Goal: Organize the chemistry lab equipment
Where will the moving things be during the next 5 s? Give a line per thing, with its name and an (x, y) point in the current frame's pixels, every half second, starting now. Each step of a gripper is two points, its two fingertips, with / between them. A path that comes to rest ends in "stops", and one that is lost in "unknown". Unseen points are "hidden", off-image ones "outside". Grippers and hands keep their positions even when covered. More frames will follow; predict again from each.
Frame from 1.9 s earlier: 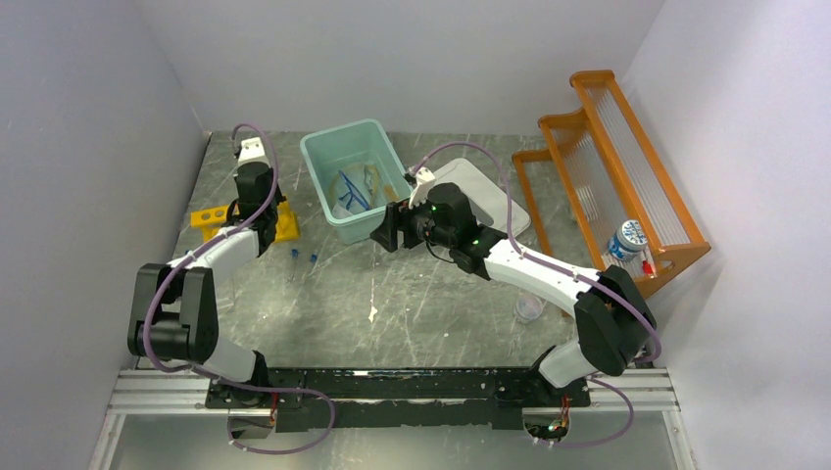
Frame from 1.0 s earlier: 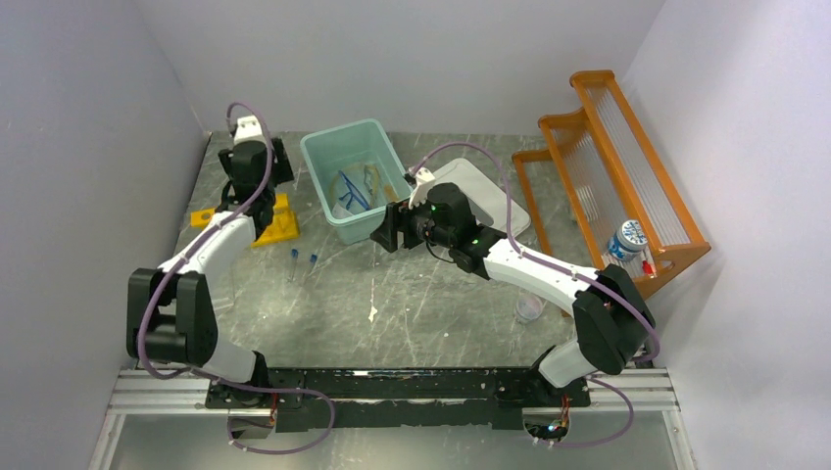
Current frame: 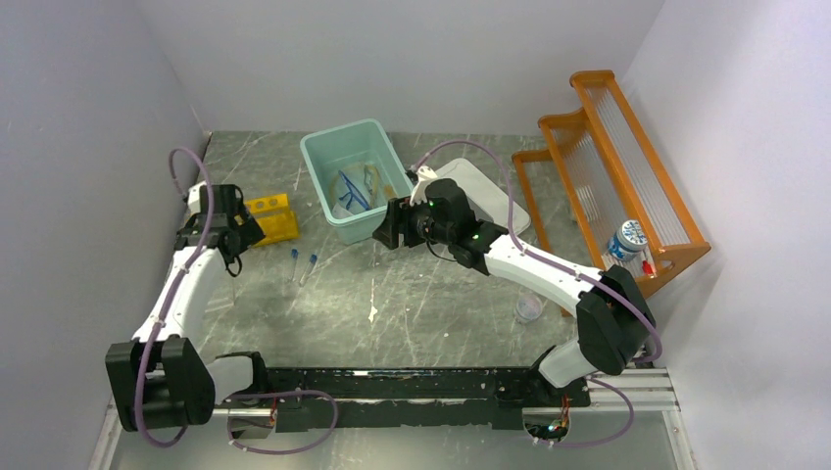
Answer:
clear plastic tube rack: (212, 286) (212, 286) (212, 286) (214, 286) (227, 283) (244, 273) (250, 268) stops
robot's left gripper: (217, 258)/(251, 237) (192, 279)/(210, 261) (186, 308)/(191, 298) (185, 309)/(191, 294) (207, 310)/(211, 297) (230, 300)/(234, 286) (240, 288)/(245, 273) (253, 277)/(266, 257) (297, 259)/(321, 251) (302, 268)/(315, 265) (311, 267)/(315, 266)

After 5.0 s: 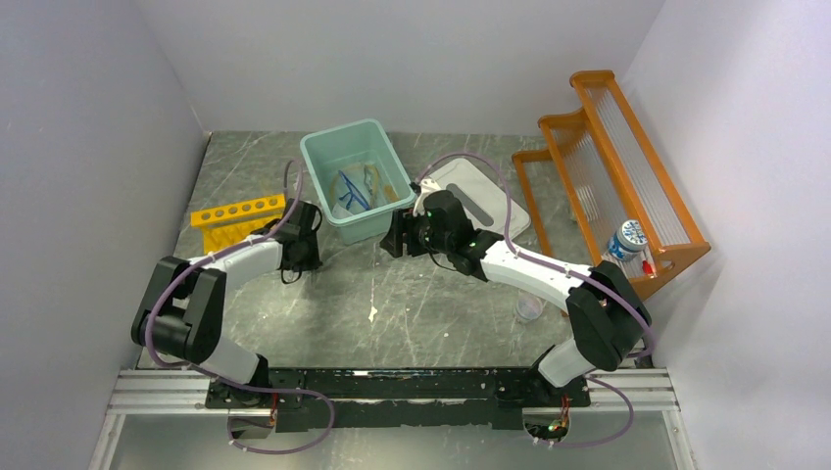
blue-capped test tube: (309, 267) (315, 260) (321, 249) (323, 248) (331, 253) (334, 253) (335, 254) (334, 254) hidden hidden hidden
robot's left gripper: (312, 267)/(315, 266) (320, 255)/(321, 255) (327, 244)/(328, 243) (325, 243)/(328, 242) (318, 234)/(338, 228) (328, 252)/(336, 250) (330, 253)/(336, 251) (334, 254)/(336, 253) (284, 230)/(287, 230) (238, 248)/(241, 247) (225, 259)/(228, 257)
robot's right gripper: (382, 243)/(402, 238) (367, 255)/(386, 248) (323, 271)/(342, 267) (319, 266)/(323, 266) (331, 276)/(333, 274) (340, 270)/(342, 265) (343, 273)/(345, 269) (344, 276)/(347, 269) (344, 266)/(362, 242) (363, 277)/(383, 259) (369, 273)/(390, 256)

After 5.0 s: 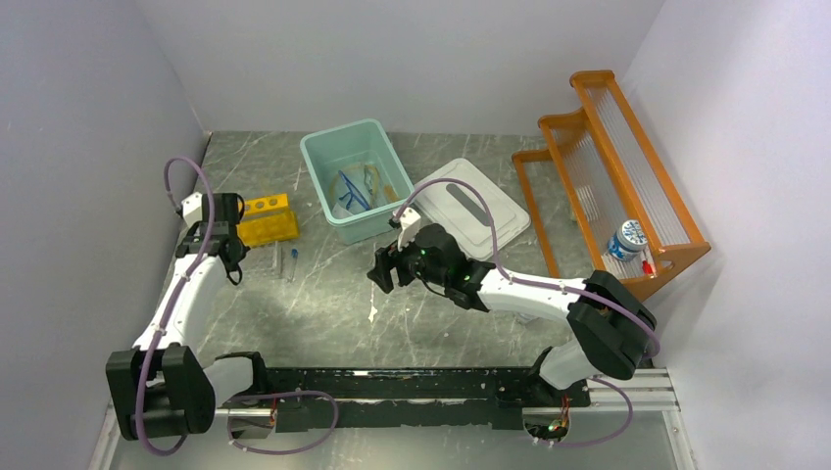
blue-capped test tube: (293, 264) (293, 264) (293, 264) (293, 264) (293, 264) (293, 264) (293, 264) (293, 264) (293, 264) (297, 261) (316, 251)
robot's left gripper: (225, 259)/(227, 257) (225, 260)/(227, 258) (227, 266)/(230, 263) (221, 271)/(236, 258) (221, 243)/(238, 230) (288, 245)/(309, 240) (292, 265)/(311, 261) (285, 253)/(307, 249) (290, 258)/(302, 256) (300, 257)/(303, 256) (319, 246)/(322, 245)
robot's right gripper: (369, 273)/(390, 256) (371, 272)/(392, 256) (371, 273)/(392, 256) (370, 273)/(391, 256) (370, 273)/(390, 257) (372, 273)/(392, 259) (373, 273)/(393, 260) (374, 272)/(394, 259) (376, 273)/(396, 260) (375, 276)/(394, 264) (330, 275)/(346, 266)

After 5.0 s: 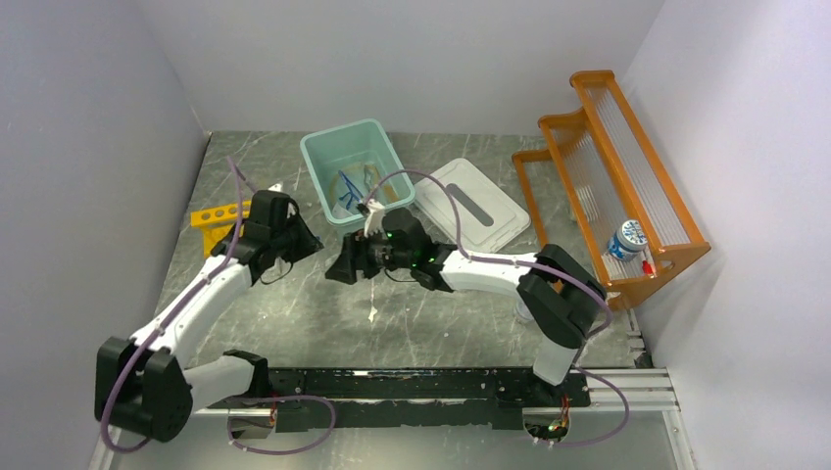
blue-capped test tube: (317, 251) (313, 252) (313, 252) (333, 260) (341, 261) (341, 261) hidden hidden hidden hidden hidden
robot's left gripper: (319, 246)/(321, 245) (313, 249)/(315, 248) (311, 252)/(317, 248) (315, 248)/(338, 240) (333, 258)/(345, 255) (332, 259)/(344, 255) (334, 255)/(337, 254) (285, 239)/(289, 238) (250, 249)/(254, 247) (238, 254)/(241, 253) (236, 257)/(239, 255)
robot's right gripper: (326, 275)/(343, 266) (310, 276)/(320, 275) (312, 270)/(314, 269) (338, 280)/(340, 277) (342, 274)/(344, 270) (343, 275)/(345, 272) (343, 277)/(346, 271) (343, 277)/(359, 256) (356, 282)/(374, 265) stops

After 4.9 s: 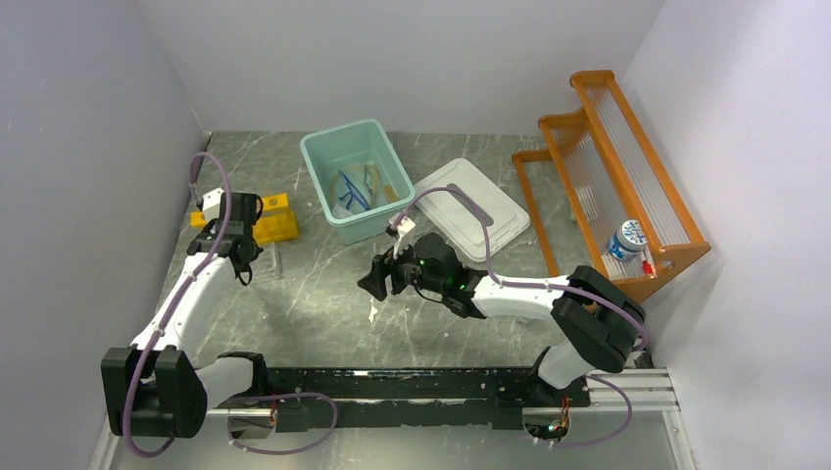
robot's left gripper: (236, 257)/(240, 255) (235, 258)/(238, 256) (235, 263)/(238, 261) (237, 268)/(241, 265) (237, 268)/(241, 265) (231, 259)/(249, 244) (217, 230)/(251, 212) (181, 257)/(224, 240) (176, 276)/(218, 256) (199, 271)/(241, 255) (234, 254)/(272, 244)
robot's right gripper: (359, 281)/(376, 266) (360, 282)/(377, 267) (361, 282)/(378, 268) (361, 283)/(379, 268) (362, 283)/(379, 268) (362, 283)/(380, 268) (379, 269)/(402, 256) (446, 224)/(489, 222) (478, 219)/(523, 222) (454, 231)/(497, 227) (451, 229)/(470, 229)

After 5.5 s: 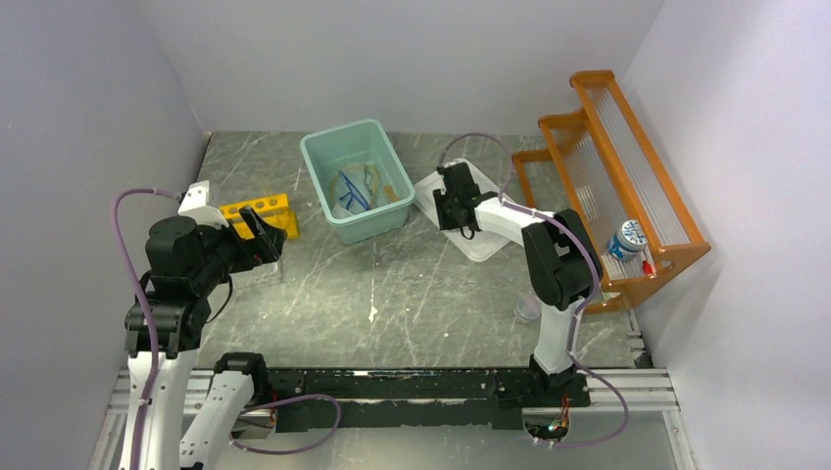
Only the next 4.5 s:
white plastic bin lid: (470, 209) (471, 214) (469, 199) (456, 166) (413, 156) (361, 166) (344, 178) (349, 178) (355, 174) (359, 168)
robot's left gripper: (246, 239)/(283, 230) (255, 232)/(290, 225) (278, 225)/(305, 218) (342, 221)/(363, 218) (383, 206)/(404, 204) (346, 212)/(362, 204) (323, 221)/(343, 209) (320, 219)/(341, 208) (325, 209)/(337, 203) (323, 195)/(336, 191)
robot's right gripper: (442, 224)/(450, 222) (439, 223)/(444, 221) (435, 202)/(438, 202) (430, 159)/(433, 159) (385, 149)/(388, 149) (333, 171)/(337, 170) (315, 194)/(321, 192) (330, 166)/(346, 163) (393, 170)/(412, 167) (402, 172)/(410, 171)

